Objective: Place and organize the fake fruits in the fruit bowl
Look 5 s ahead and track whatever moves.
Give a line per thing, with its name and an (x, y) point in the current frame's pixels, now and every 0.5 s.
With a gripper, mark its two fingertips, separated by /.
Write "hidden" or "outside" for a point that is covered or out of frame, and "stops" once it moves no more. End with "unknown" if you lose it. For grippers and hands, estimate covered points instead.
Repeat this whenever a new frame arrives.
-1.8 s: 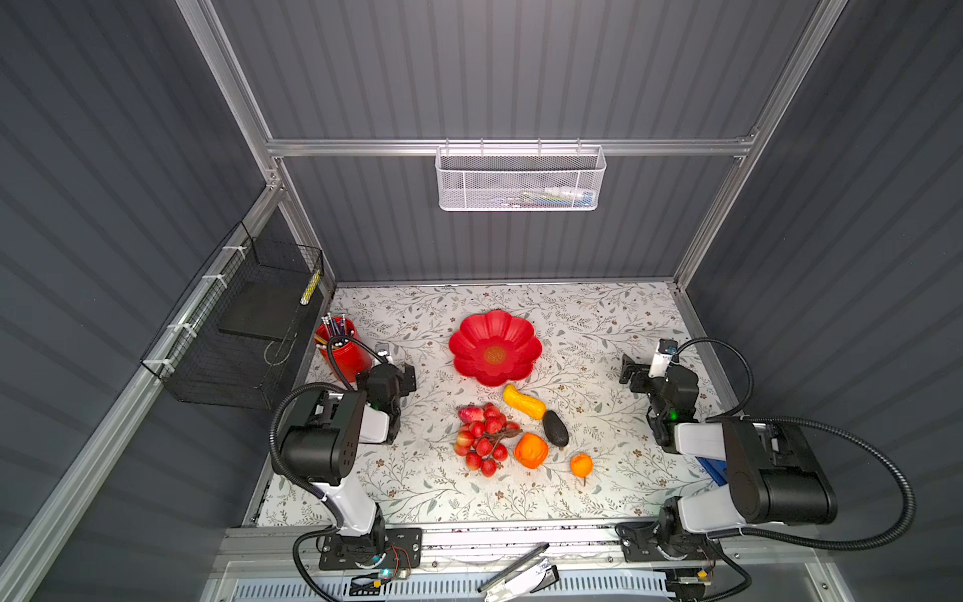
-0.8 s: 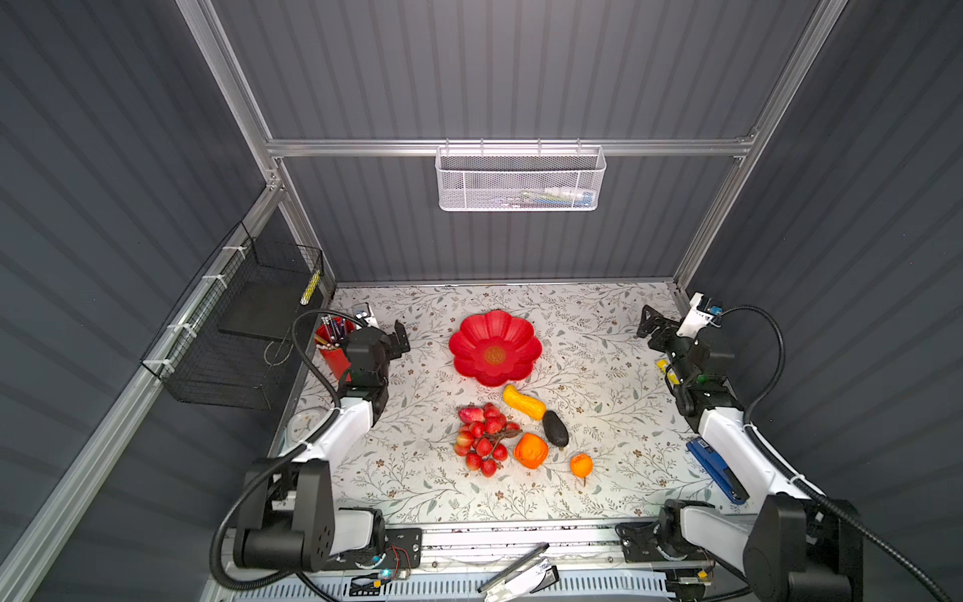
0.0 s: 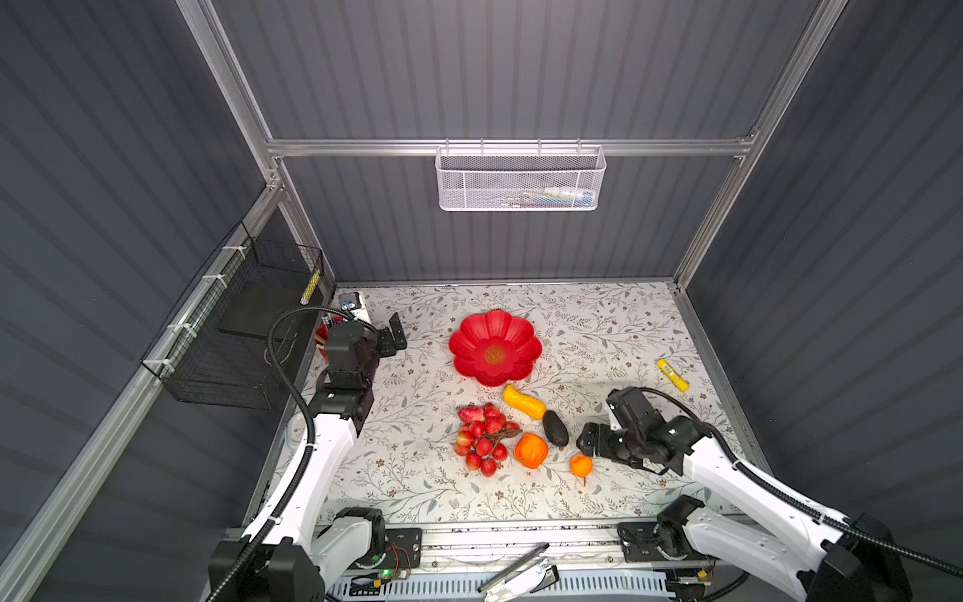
small orange fruit: (581, 465) (581, 465) (568, 427) (549, 370) hidden (508, 342) (512, 341) (512, 341) (510, 342) hidden hidden
dark avocado: (555, 429) (555, 429) (555, 429) (555, 429) (555, 429) (555, 429) (555, 429) (555, 429) (560, 425) (529, 378) (503, 351)
robot's right gripper: (578, 444)/(609, 451) (567, 462)/(590, 470) (575, 430)/(587, 433) (518, 345)/(529, 343) (501, 332)/(512, 329) (497, 334)/(518, 329) (537, 364)/(562, 359) (544, 431)/(569, 426) (550, 430)/(565, 428) (523, 366)/(538, 362) (489, 348)/(502, 342)

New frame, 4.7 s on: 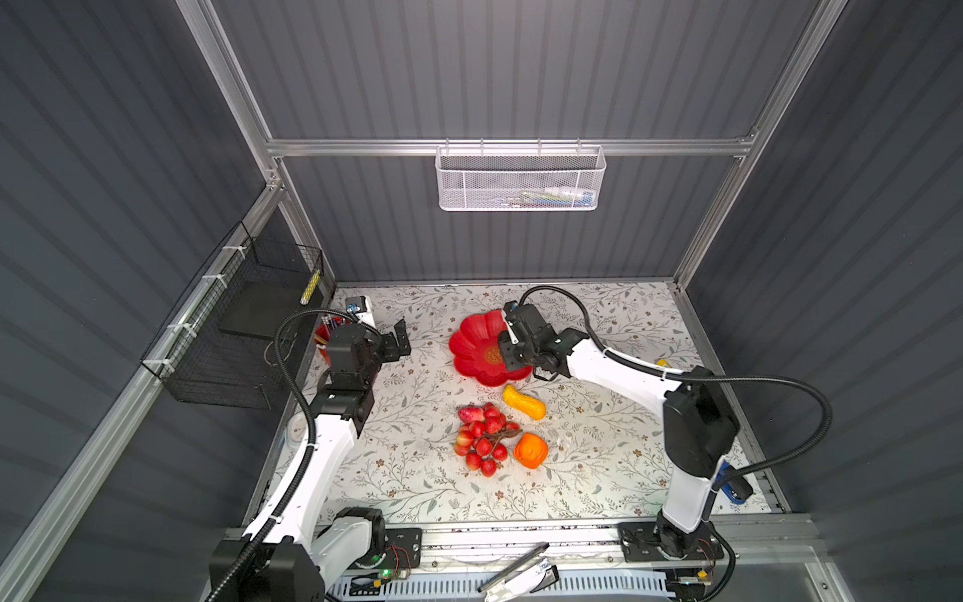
bunch of small red fruits: (486, 439) (486, 439) (486, 439) (486, 439) (486, 439) (486, 439) (486, 438) (471, 420) (475, 366) (481, 345) (485, 341)
robot's left gripper: (361, 327)/(402, 322) (361, 326)/(402, 322) (363, 325)/(403, 322) (425, 332)/(457, 346) (497, 386)/(514, 414) (513, 421)/(521, 441) (522, 421)/(523, 424) (489, 399)/(491, 402) (473, 326)/(475, 328) (494, 305)/(496, 307) (488, 310)/(500, 320)
robot's right gripper: (501, 352)/(515, 347) (490, 351)/(503, 346) (491, 341)/(512, 335) (539, 327)/(568, 327) (562, 323)/(591, 327) (564, 326)/(591, 330) (566, 326)/(593, 330) (565, 326)/(592, 332) (567, 325)/(593, 331) (576, 330)/(603, 337) (578, 333)/(605, 340)

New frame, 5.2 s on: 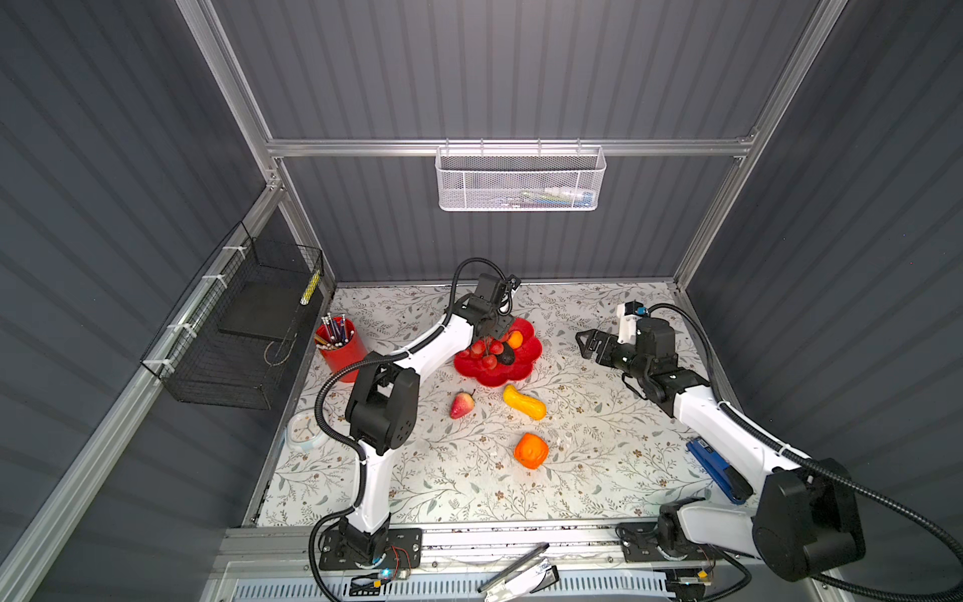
long yellow fruit: (524, 402) (524, 402) (524, 402) (526, 403) (540, 405) (537, 372) (525, 347) (521, 354) stops
robot's left gripper: (485, 305)/(505, 320) (458, 272)/(495, 288) (387, 337)/(431, 336) (367, 353)/(411, 345) (369, 352)/(413, 343) (383, 349)/(426, 343) (402, 354)/(443, 355) (428, 370)/(461, 378) (450, 385)/(476, 395) (458, 392)/(480, 401) (461, 400)/(474, 406)
robot's right gripper: (577, 335)/(605, 342) (538, 370)/(566, 366) (513, 401)/(539, 390) (508, 402)/(529, 392) (526, 405)/(537, 400) (536, 364)/(548, 362) (513, 341)/(524, 341) (508, 334)/(530, 336) (547, 313)/(577, 318) (556, 321)/(587, 328) (559, 323)/(589, 330)

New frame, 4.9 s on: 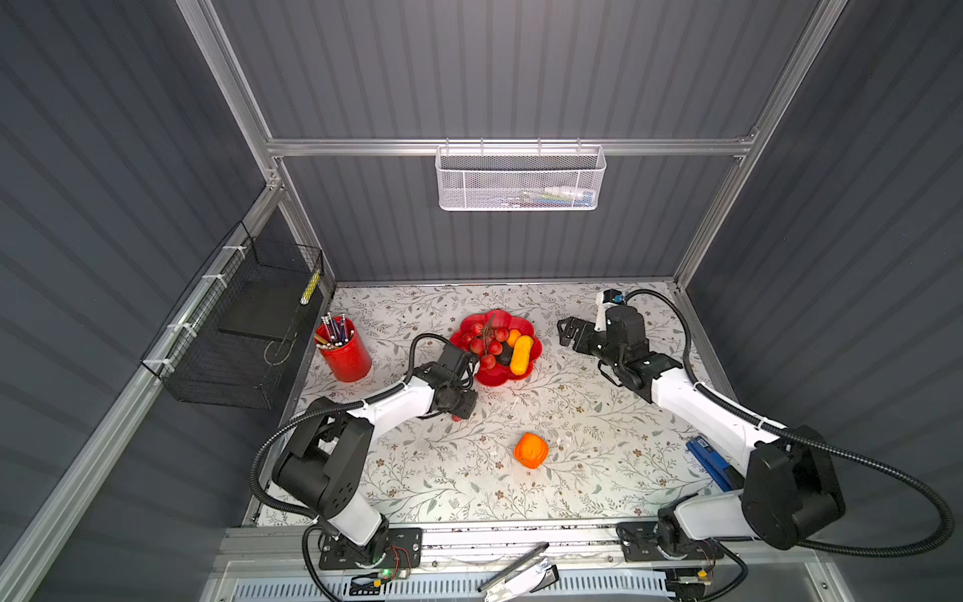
red strawberry: (460, 408) hidden hidden hidden (495, 373) stops
large orange: (530, 450) (530, 450) (530, 450) (530, 450) (530, 450) (530, 450) (530, 450) (530, 450) (527, 445) (540, 367) (534, 328)
robot's left gripper: (461, 401)/(473, 406) (473, 362)/(486, 369) (495, 350)/(506, 356) (495, 346)/(510, 355) (491, 328)/(511, 340) (443, 311)/(482, 322) (410, 331)/(452, 334) (401, 334)/(444, 335) (398, 335)/(441, 336) (397, 339)/(440, 339) (393, 345)/(436, 345)
robot's right gripper: (559, 323)/(589, 330) (559, 323)/(589, 331) (566, 324)/(596, 332) (570, 326)/(600, 334) (569, 327)/(599, 336) (549, 364)/(579, 366) (521, 447)/(551, 431) (518, 460)/(547, 438) (520, 454)/(538, 441) (538, 370)/(556, 368) (517, 297)/(532, 299)

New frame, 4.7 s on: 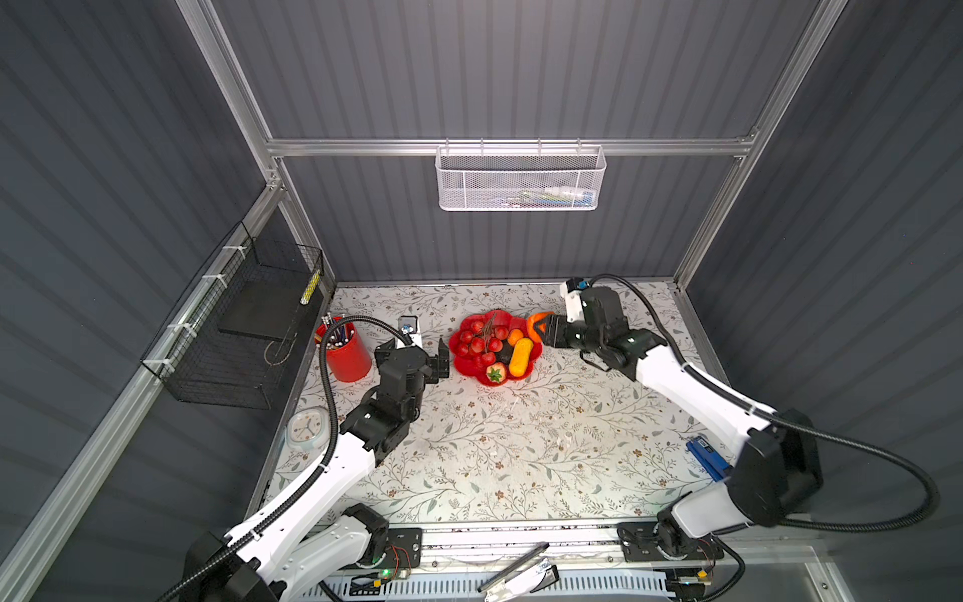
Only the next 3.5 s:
large orange: (542, 328) (528, 328) (515, 331) stops
robot's left gripper: (396, 340)/(439, 341) (391, 348)/(434, 348) (392, 349)/(435, 349) (392, 349)/(435, 349) (394, 349)/(437, 349) (356, 374)/(394, 369) (368, 373)/(403, 369) unknown
robot's right gripper: (534, 325)/(550, 325) (511, 308)/(525, 310) (510, 328)/(524, 329) (502, 339)/(520, 341) (524, 319)/(553, 319) (627, 359)/(666, 364) (625, 362)/(661, 365) unknown

